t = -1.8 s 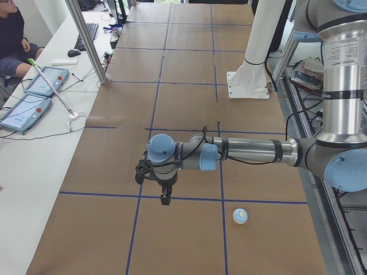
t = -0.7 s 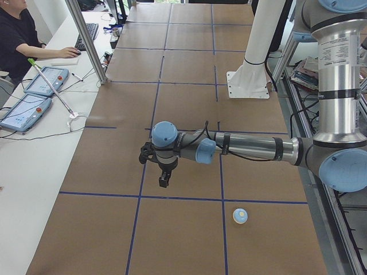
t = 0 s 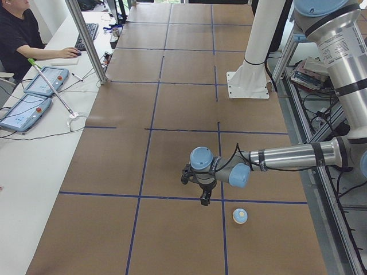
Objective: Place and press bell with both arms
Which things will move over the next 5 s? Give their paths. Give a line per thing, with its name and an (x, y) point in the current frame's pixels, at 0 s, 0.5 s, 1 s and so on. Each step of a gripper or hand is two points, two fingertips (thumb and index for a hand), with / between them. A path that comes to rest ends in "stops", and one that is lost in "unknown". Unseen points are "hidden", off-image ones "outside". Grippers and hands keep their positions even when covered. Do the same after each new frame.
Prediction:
small blue bell: (240, 215) (240, 215) (240, 215) (240, 215) (236, 210) (228, 200) (217, 187) (187, 159) (181, 134) (176, 109) (171, 85)
robot's left gripper: (208, 202)/(213, 185) (224, 212)/(229, 195) (233, 219)/(237, 201) (238, 224)/(242, 206) (239, 225)/(243, 207) (237, 217)/(240, 205) (213, 192)/(216, 180) (185, 164)/(187, 153) (174, 130)/(176, 121) (176, 104)/(175, 96) (174, 89)/(172, 83)

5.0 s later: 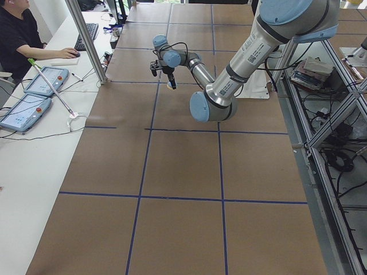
robot's left gripper: (175, 90)/(173, 84) (170, 85)/(168, 79) (172, 84)/(170, 78) (172, 84)/(170, 77) (169, 82)/(166, 74) (168, 89)/(168, 80) (169, 102)/(171, 91) (162, 134)/(168, 121) (170, 183)/(175, 164) (181, 193)/(183, 172) (181, 192)/(183, 172)
robot's right gripper: (189, 3)/outside (189, 3)/outside (190, 3)/outside (190, 3)/outside (189, 3)/outside (187, 2)/outside (182, 8)/(179, 5) (174, 19)/(172, 15) (174, 35)/(172, 30) (172, 54)/(171, 48) (164, 69)/(165, 63)

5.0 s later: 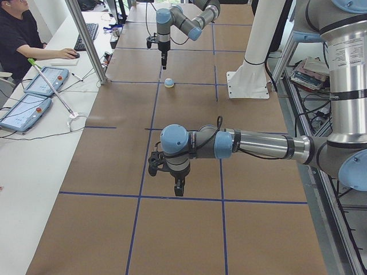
hand on the right: (72, 51)/(78, 53) (72, 51)/(79, 53) (73, 51)/(79, 53) (59, 49)/(64, 51) (43, 46)/(48, 48) (66, 48)/(72, 51) (73, 50)/(80, 52) stops
robot's right gripper: (164, 69)/(165, 62) (166, 73)/(166, 73) (166, 77)/(166, 77) (167, 79)/(167, 79) (168, 79)/(168, 79) (168, 79)/(168, 79) (165, 71)/(165, 70) (160, 53)/(159, 46) (167, 24)/(164, 19) (182, 5)/(181, 0) (188, 4)/outside

